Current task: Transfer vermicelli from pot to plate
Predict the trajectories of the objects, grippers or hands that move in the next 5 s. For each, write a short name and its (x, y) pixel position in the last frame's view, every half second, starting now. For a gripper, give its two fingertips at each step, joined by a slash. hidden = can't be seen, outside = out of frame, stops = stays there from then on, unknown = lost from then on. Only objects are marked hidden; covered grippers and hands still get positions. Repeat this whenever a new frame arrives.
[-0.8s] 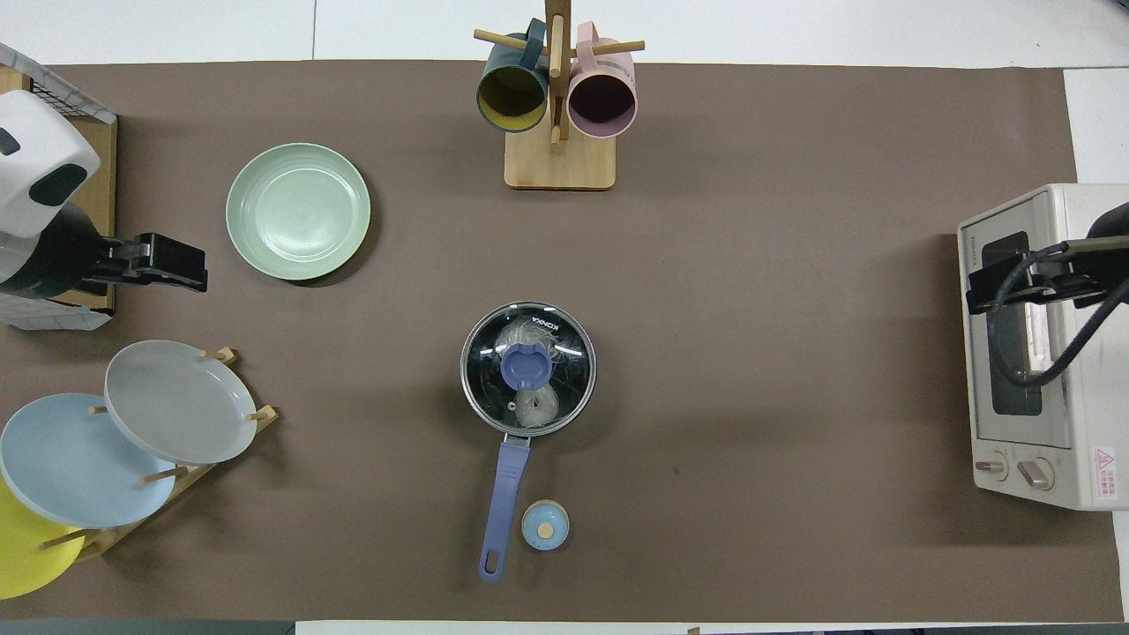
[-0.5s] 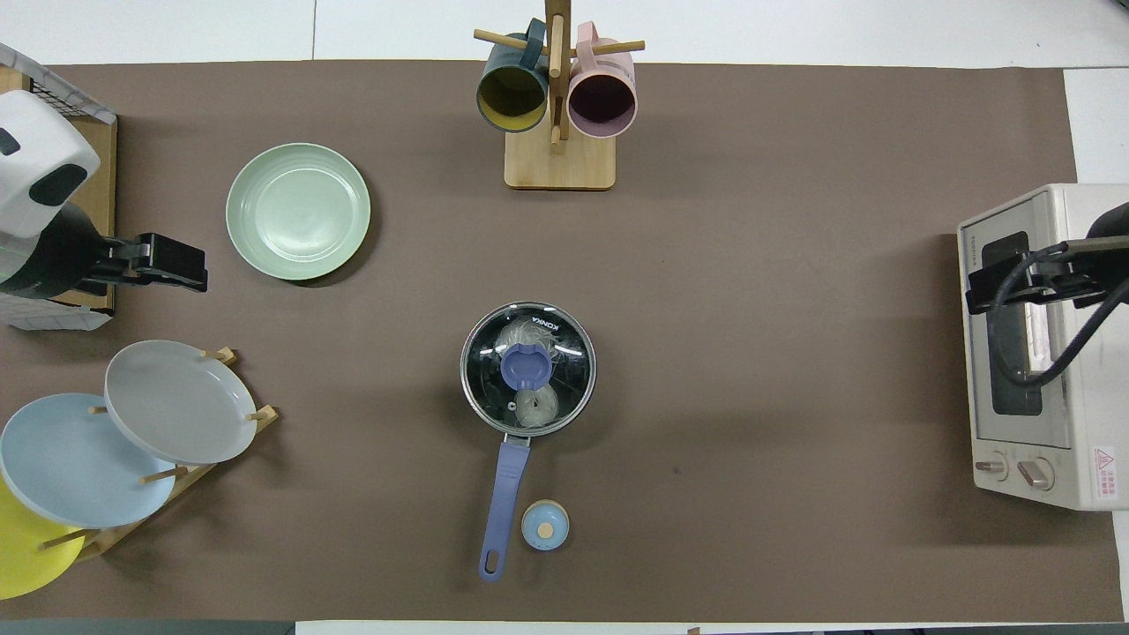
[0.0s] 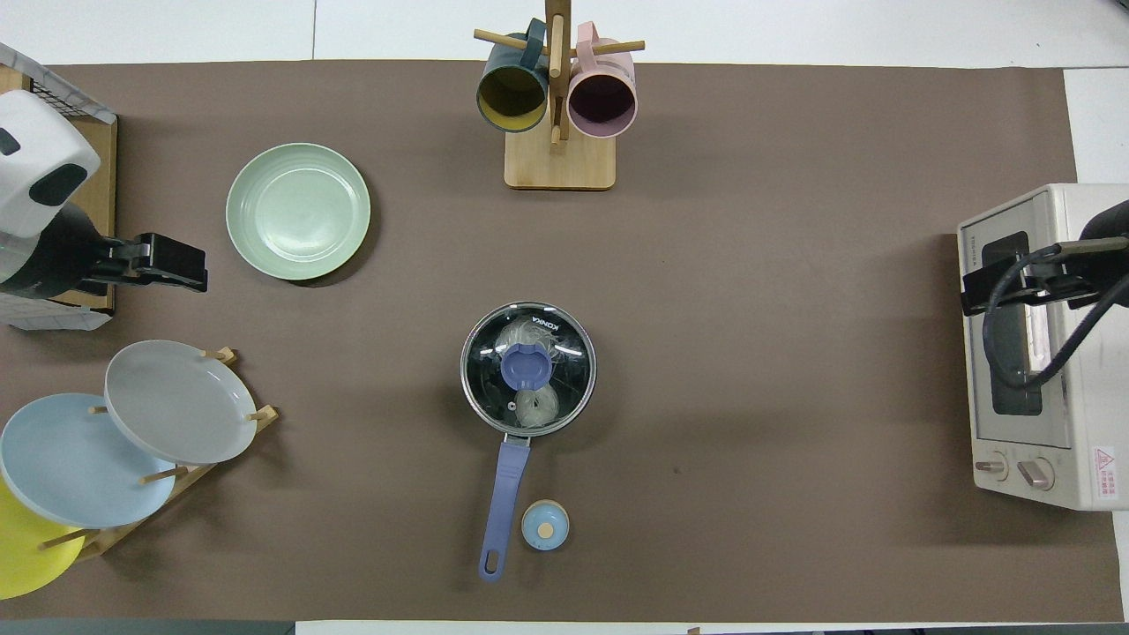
glass lid with blue knob: (527, 367) (527, 367) (527, 367) hidden hidden hidden hidden (610, 312) (709, 303) (801, 295) (805, 308)
robot's left gripper: (195, 278)/(100, 282) (195, 278)/(100, 282) (195, 278)/(100, 282) (195, 278)/(100, 282) (195, 278)/(100, 282) (195, 278)/(100, 282) (195, 278)/(100, 282) (195, 277)/(100, 282) (456, 319)/(375, 328) (556, 368)/(490, 376) (565, 376)/(502, 381)
robot's right gripper: (1064, 298)/(966, 305) (906, 291)/(812, 301) (606, 318)/(525, 318) (547, 352)/(472, 350) (558, 358)/(487, 356) (552, 362)/(499, 360) (555, 357)/(506, 357) (680, 277)/(627, 281) (807, 249)/(757, 259) (832, 274)/(788, 287) (836, 291)/(794, 305)

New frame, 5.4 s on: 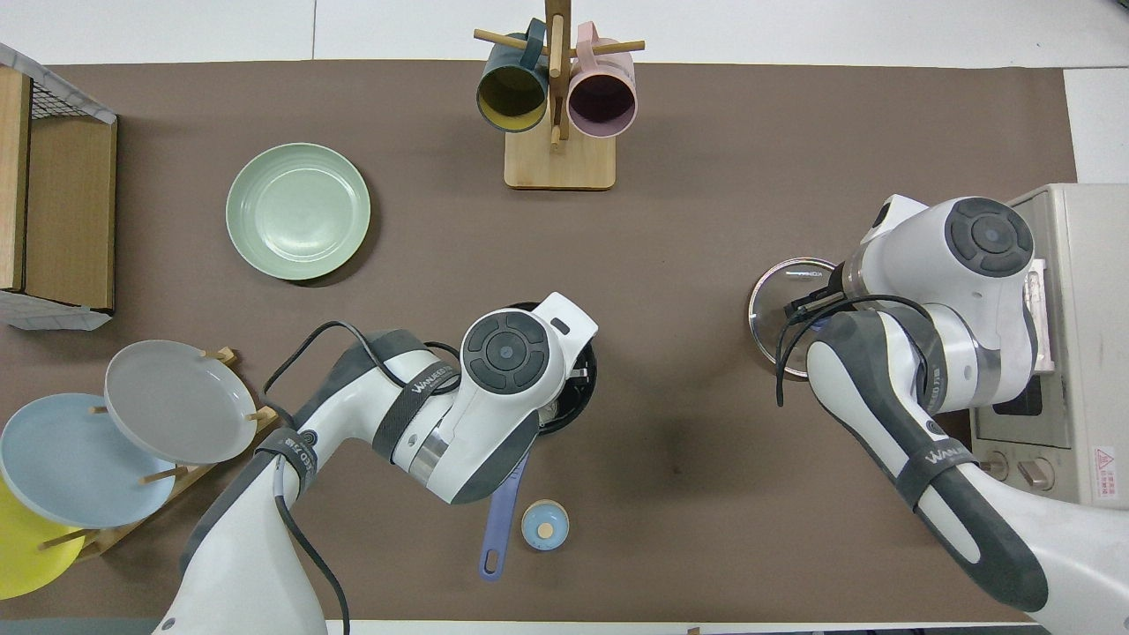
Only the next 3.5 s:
white vermicelli bundle: hidden hidden (425, 295) (266, 219) (284, 200) (295, 205) stops
robot's left gripper: (560, 377)/(511, 381) (538, 361)/(520, 362) (416, 291)/(394, 294) (247, 200)/(228, 204) (286, 200)/(270, 202) (300, 207)/(277, 208) (242, 203)/(168, 205) (178, 273)/(85, 278)
robot's right gripper: (837, 299)/(796, 313) (858, 290)/(799, 310) (929, 277)/(857, 297) (1016, 318)/(927, 333) (1035, 305)/(945, 316) (1043, 304)/(952, 313) (1051, 302)/(960, 311) (1060, 300)/(967, 309)

